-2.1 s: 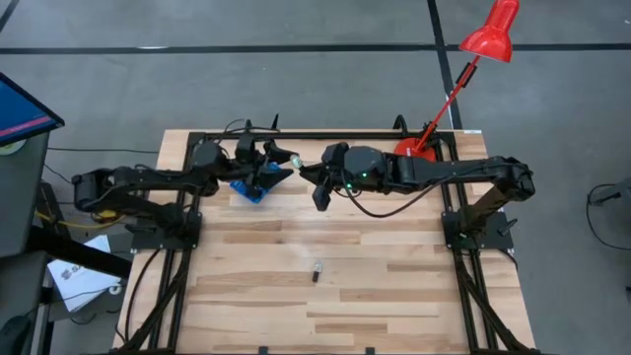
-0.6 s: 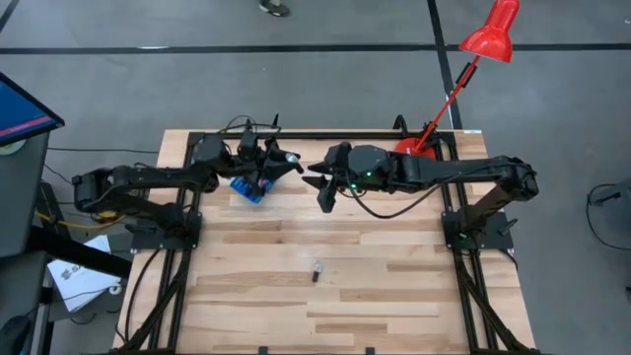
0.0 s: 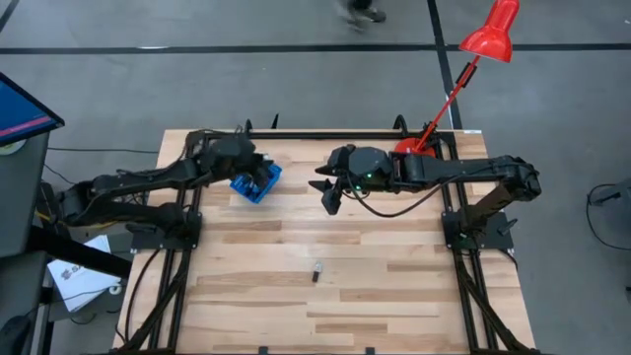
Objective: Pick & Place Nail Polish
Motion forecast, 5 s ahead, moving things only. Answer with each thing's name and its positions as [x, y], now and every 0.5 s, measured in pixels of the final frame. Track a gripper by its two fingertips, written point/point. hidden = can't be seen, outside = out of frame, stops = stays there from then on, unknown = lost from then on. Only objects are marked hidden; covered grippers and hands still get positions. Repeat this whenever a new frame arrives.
pale green nail polish bottle: [267, 161] hidden hidden hidden [266, 174] stops
robot's left gripper: [269, 156]/[273, 160] [267, 164]/[272, 167] [267, 165]/[274, 171] [275, 171]/[284, 179] [290, 235]/[286, 254] [323, 247]/[320, 265] [321, 259]/[323, 277] [315, 256]/[319, 273] [308, 255]/[311, 270] [308, 261]/[309, 267] [293, 210]/[296, 216]
robot's right gripper: [310, 182]/[316, 172] [313, 184]/[318, 176] [314, 185]/[319, 176] [325, 202]/[332, 190] [346, 228]/[352, 216] [354, 240]/[359, 228] [354, 239]/[360, 227] [354, 239]/[360, 227] [353, 236]/[359, 224] [353, 236]/[359, 224] [357, 214]/[361, 203]

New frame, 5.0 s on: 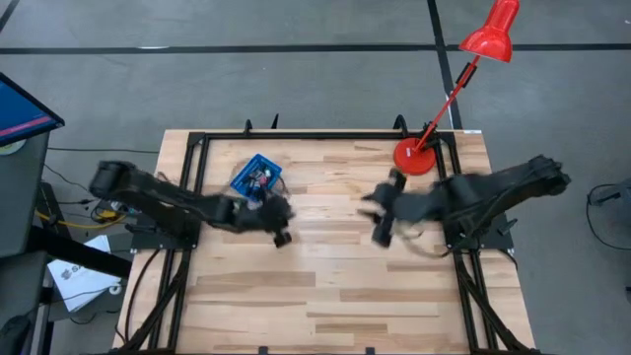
robot's left gripper: [293, 210]/[296, 216] [266, 171]/[270, 176] [258, 167]/[262, 171] [257, 171]/[261, 174] [260, 166]/[269, 174] [252, 144]/[256, 149] [255, 169]/[255, 169] [251, 201]/[251, 201] [249, 205]/[249, 205] stops
robot's right gripper: [357, 214]/[361, 203] [398, 181]/[398, 180] [407, 186]/[407, 186] [418, 183]/[418, 183] [417, 176]/[417, 176] [427, 178]/[427, 178] [410, 193]/[410, 193] [405, 198]/[405, 198] [397, 207]/[397, 207] stops

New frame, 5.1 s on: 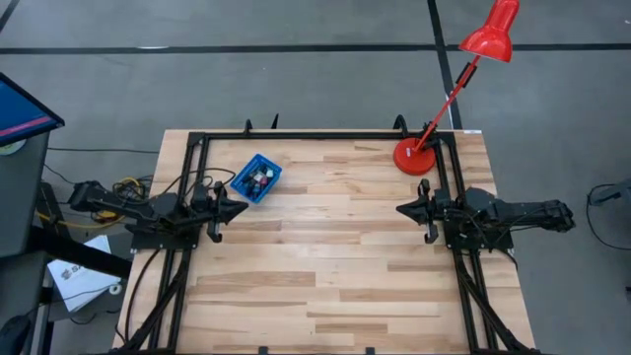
robot's left gripper: [249, 205]/[249, 205] [246, 202]/[246, 202] [245, 227]/[245, 227] [245, 227]/[245, 227] [248, 229]/[248, 229] [250, 230]/[249, 230] [243, 226]/[243, 226] stops

